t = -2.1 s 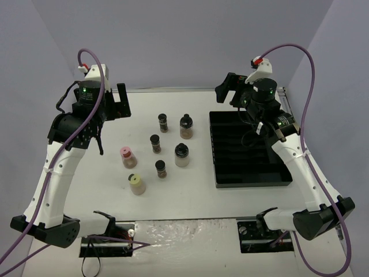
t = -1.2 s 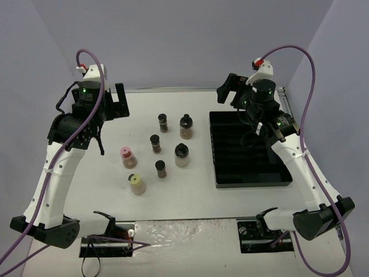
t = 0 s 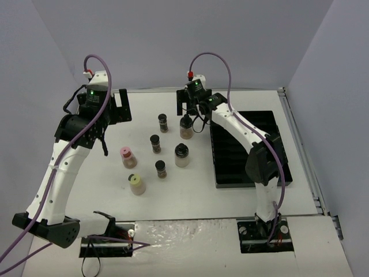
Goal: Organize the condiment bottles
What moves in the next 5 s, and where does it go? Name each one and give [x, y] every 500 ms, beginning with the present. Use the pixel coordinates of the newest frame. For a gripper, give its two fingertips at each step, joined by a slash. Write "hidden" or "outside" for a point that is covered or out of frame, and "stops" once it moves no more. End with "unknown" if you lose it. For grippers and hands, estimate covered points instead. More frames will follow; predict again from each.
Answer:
wide black-capped jar of brown spice: [186, 126] [186, 126] [186, 126] [186, 126] [186, 126] [187, 124] [188, 121] [210, 116] [232, 112] [247, 110] [256, 109]
robot's left gripper: [102, 113]/[127, 110] [102, 114]/[127, 111] [102, 115]/[127, 112] [103, 116]/[127, 113] [102, 116]/[126, 113] [102, 116]/[126, 113] [103, 117]/[127, 115] [105, 119]/[129, 116] [109, 123]/[132, 120] [111, 123]/[134, 120] [113, 125]/[136, 123]
robot's right gripper: [178, 112]/[198, 112] [178, 118]/[196, 118] [177, 127]/[195, 127] [177, 126]/[193, 125] [179, 128]/[191, 128] [180, 128]/[191, 128] [183, 121]/[195, 121] [199, 110]/[211, 111] [224, 105]/[236, 108] [243, 107]/[255, 112] [252, 105]/[263, 111]

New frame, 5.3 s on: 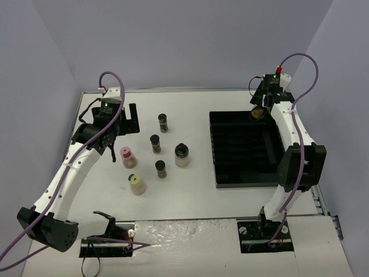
wide black-capped jar of brown spice: [261, 108] [264, 113] [261, 114] stops
robot's right gripper: [256, 104]/[266, 110] [258, 110]/[267, 116] [255, 113]/[265, 119] [254, 115]/[265, 122] [249, 114]/[263, 123] [245, 111]/[261, 120] [204, 125]/[222, 128] [181, 137]/[201, 135] [172, 147]/[191, 143] [170, 152]/[189, 148] [171, 158]/[189, 155]

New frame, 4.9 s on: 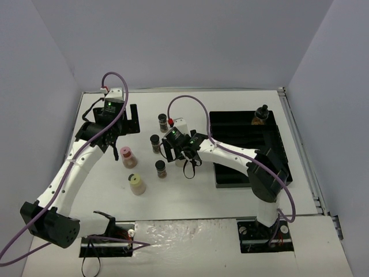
wide black-capped jar of white powder: [182, 155] [182, 155] [194, 126] [214, 111] [228, 111] [225, 116] [225, 117] hidden hidden [225, 117] [225, 117]
robot's left gripper: [113, 127]/[136, 125] [114, 127]/[136, 125] [114, 127]/[136, 125] [114, 127]/[136, 125] [114, 128]/[136, 126] [114, 128]/[136, 126] [114, 128]/[136, 126] [115, 128]/[137, 126] [114, 128]/[136, 126] [106, 128]/[129, 125] [101, 129]/[125, 124]
robot's right gripper: [171, 157]/[190, 154] [174, 157]/[186, 155] [182, 132]/[194, 132] [217, 101]/[229, 105] [222, 109]/[233, 113] [219, 118]/[230, 122] [217, 118]/[231, 123] [215, 115]/[232, 120] [197, 108]/[216, 110] [168, 108]/[186, 107] [159, 119]/[175, 117]

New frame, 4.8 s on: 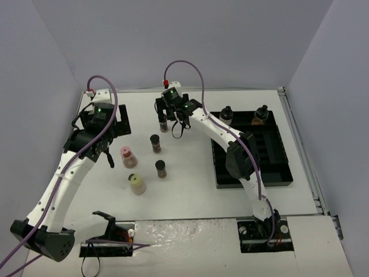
slim black-capped spice shaker: [163, 123] [163, 123] [163, 123] [163, 123] [163, 123] [164, 123] [171, 121] [220, 120] [259, 127] [275, 132] [273, 131]
robot's left gripper: [101, 129]/[125, 124] [101, 130]/[125, 126] [101, 131]/[125, 127] [101, 131]/[124, 127] [101, 131]/[124, 127] [101, 131]/[124, 127] [103, 134]/[126, 130] stops
robot's right gripper: [161, 118]/[178, 116] [154, 116]/[171, 115] [148, 119]/[164, 117] [150, 122]/[165, 120] [155, 121]/[166, 120] [159, 120]/[165, 120] [166, 117]/[172, 116] [219, 112]/[226, 114] [262, 125]/[268, 129] [275, 128]/[280, 133] [273, 128]/[278, 132]

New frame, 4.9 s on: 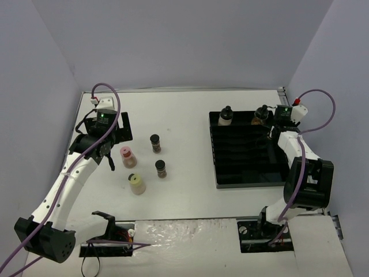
robot's left gripper: [104, 136]/[127, 132] [104, 135]/[127, 132] [105, 136]/[127, 132] [105, 136]/[127, 132] [105, 135]/[127, 131] [104, 135]/[127, 131] [100, 135]/[122, 130] [98, 135]/[120, 129] stops
robot's right gripper: [273, 128]/[278, 133] [272, 129]/[276, 133] [270, 125]/[278, 133] [270, 123]/[280, 133] [272, 112]/[283, 123] [197, 107]/[212, 110] [157, 136]/[172, 133] [149, 142]/[163, 138] [148, 147]/[161, 143] [151, 147]/[158, 145] [158, 138]/[164, 136]

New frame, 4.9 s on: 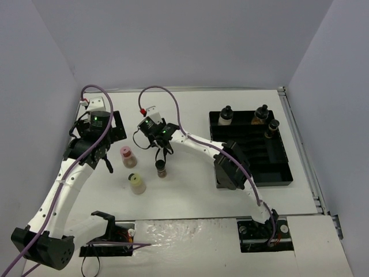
robot's right gripper: [156, 141]/[163, 139] [201, 119]/[208, 120] [270, 130]/[276, 135] [280, 140]/[285, 145] [277, 138]/[281, 144] [273, 141]/[277, 146] [271, 141]/[275, 146] [271, 141]/[275, 146] [268, 140]/[275, 148] [267, 141]/[276, 150] [262, 132]/[273, 143]

